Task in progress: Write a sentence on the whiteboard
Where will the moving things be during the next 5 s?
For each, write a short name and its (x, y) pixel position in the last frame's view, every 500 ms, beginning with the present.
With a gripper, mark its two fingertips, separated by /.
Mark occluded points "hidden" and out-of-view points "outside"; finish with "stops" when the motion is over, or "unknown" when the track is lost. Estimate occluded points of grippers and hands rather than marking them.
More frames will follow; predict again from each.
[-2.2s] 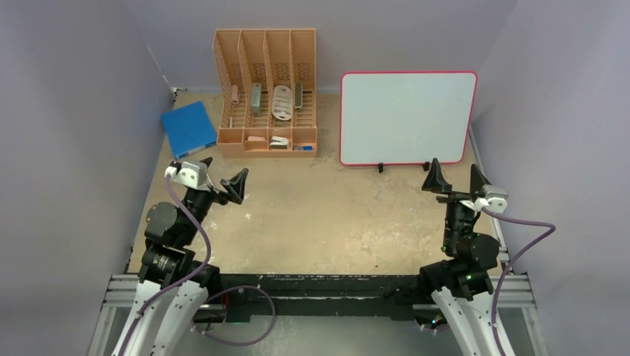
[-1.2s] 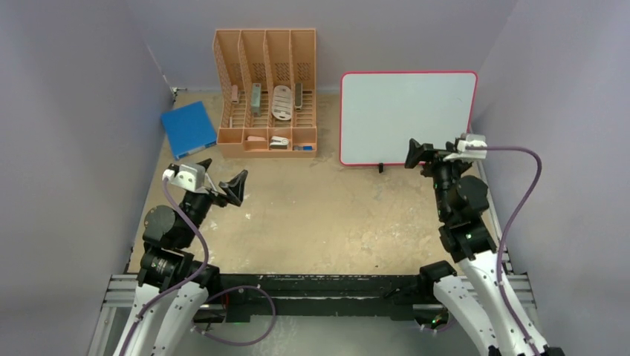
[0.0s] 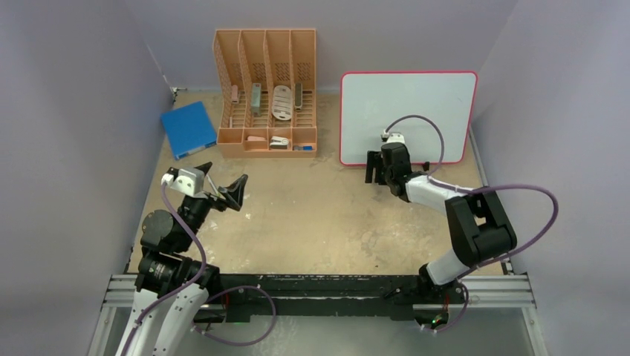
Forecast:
red-framed whiteboard: (407, 118) (407, 118) (407, 118) (400, 120) (371, 129) (347, 136) (324, 142) (311, 146) stops
robot's left gripper: (212, 161)/(246, 173) (213, 161)/(246, 173) (214, 161)/(247, 174) (215, 161)/(248, 174) (215, 161)/(248, 174) (215, 161)/(248, 174) (215, 161)/(247, 174) (216, 161)/(248, 172) (215, 158)/(248, 163) (197, 153)/(228, 144) (190, 159)/(214, 141)
robot's right gripper: (369, 172)/(390, 173) (371, 169)/(385, 169) (376, 167)/(382, 167) (373, 168)/(376, 168) (349, 181)/(351, 181) (318, 197)/(321, 196) (302, 202)/(305, 201) (296, 204)/(305, 201) (288, 196)/(315, 187) (321, 170)/(352, 170) (347, 154)/(379, 158)

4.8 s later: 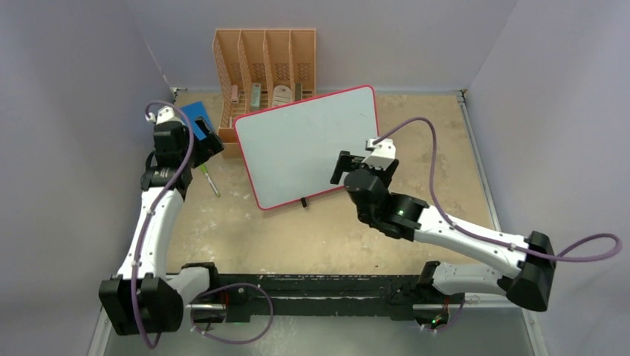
white and green marker: (210, 179) (210, 179) (210, 179) (210, 179) (210, 179) (210, 179) (211, 179) (215, 180) (218, 181) (226, 179) (240, 181)
robot's left gripper: (193, 155)/(219, 139) (195, 170)/(219, 153) (201, 176)/(216, 166) (203, 178)/(214, 171) (198, 170)/(208, 164) (199, 170)/(207, 166) (202, 172)/(208, 169) (210, 178)/(212, 176) (208, 166)/(210, 164) (208, 159)/(210, 157) (225, 166)/(225, 164)
robot's right gripper: (339, 160)/(371, 165) (347, 154)/(379, 157) (345, 155)/(378, 158) (344, 155)/(376, 158) (342, 156)/(375, 158) (342, 156)/(375, 158) (342, 156)/(375, 157) (340, 156)/(373, 157) (330, 160)/(361, 155) (309, 176)/(334, 158) (283, 199)/(301, 172)

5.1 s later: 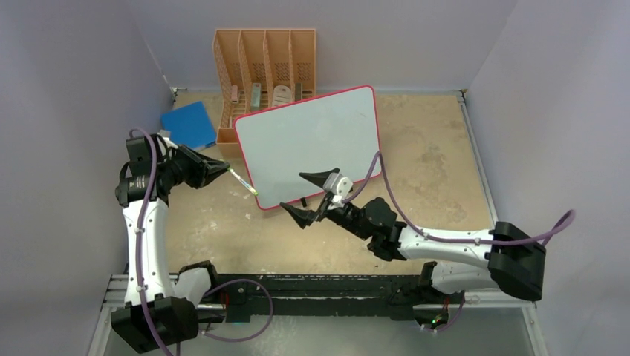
white and green marker: (242, 181) (246, 180) (247, 180) (249, 181) (251, 185) (262, 251) (259, 270) (259, 270) (259, 270) (258, 268) (255, 262)
robot's left gripper: (226, 166)/(227, 164) (232, 167)/(232, 164) (232, 167)/(232, 164) (232, 167)/(232, 164) (232, 167)/(232, 164) (232, 166)/(233, 165) (239, 187)/(244, 179) (232, 210)/(249, 196) (220, 209)/(241, 192) stops
robot's right gripper: (280, 202)/(298, 174) (262, 201)/(279, 173) (249, 197)/(266, 172) (243, 198)/(260, 173) (250, 183)/(252, 181) (252, 183)/(253, 181) (264, 205)/(278, 186) (273, 238)/(283, 215) (268, 268)/(270, 246) (269, 271)/(270, 256) (269, 262)/(269, 260)

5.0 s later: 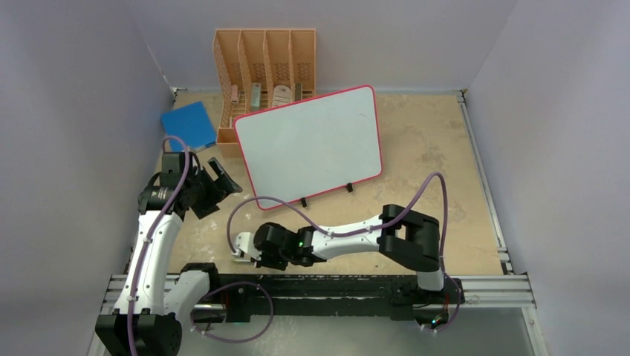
white and green marker: (255, 262) (266, 231) (272, 194) (271, 183) (270, 180) (269, 178) (275, 179) (287, 188) hidden hidden hidden
robot's left gripper: (219, 206)/(240, 189) (228, 202)/(247, 186) (244, 198)/(258, 188) (258, 191)/(265, 186) (268, 185)/(273, 184) (276, 182)/(277, 182) (279, 173)/(280, 174) (292, 184)/(293, 186) (302, 187)/(303, 189) stops
robot's right gripper: (269, 260)/(269, 259) (281, 239)/(281, 238) (280, 209)/(280, 208) (277, 198)/(277, 198) (274, 198)/(275, 198) (273, 198)/(275, 197) (281, 186)/(298, 173) (288, 178)/(305, 163) (291, 182)/(303, 171) (296, 181)/(302, 175) (300, 180)/(301, 178)

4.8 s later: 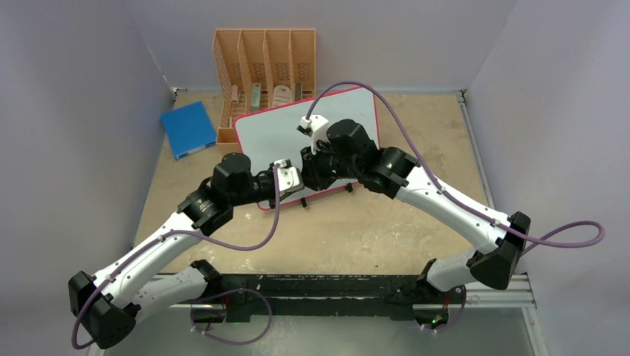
white and green marker: hidden (309, 183) (309, 182) (311, 179) (316, 172) (321, 166) (331, 152) (353, 140) (363, 137) stops
robot's left gripper: (304, 183)/(304, 186) (299, 174)/(304, 188) (297, 177)/(303, 195) (300, 183)/(302, 189) (301, 185)/(302, 188) (301, 180)/(302, 184) (296, 195)/(297, 198) (310, 219)/(310, 222) (311, 234)/(312, 237) (312, 228)/(315, 238) (309, 223)/(316, 238)
robot's right gripper: (299, 180)/(301, 178) (309, 179)/(311, 178) (313, 173)/(314, 172) (311, 176)/(313, 175) (312, 177)/(314, 175) (320, 170)/(321, 168) (341, 148)/(343, 147) (362, 140)/(364, 139) (371, 140)/(373, 139) stops

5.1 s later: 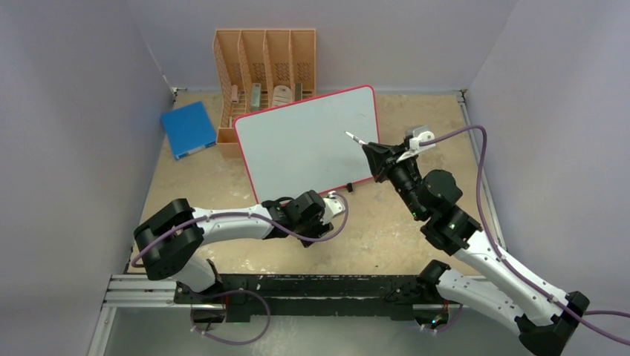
robot's left gripper: (307, 223)/(315, 237) (299, 225)/(313, 236) (302, 219)/(318, 227) (307, 219)/(326, 227) (299, 224)/(319, 232) (296, 226)/(312, 231) (289, 214)/(308, 217) (295, 204)/(314, 207) (299, 203)/(317, 206) (305, 209)/(322, 212) (304, 205)/(322, 208)

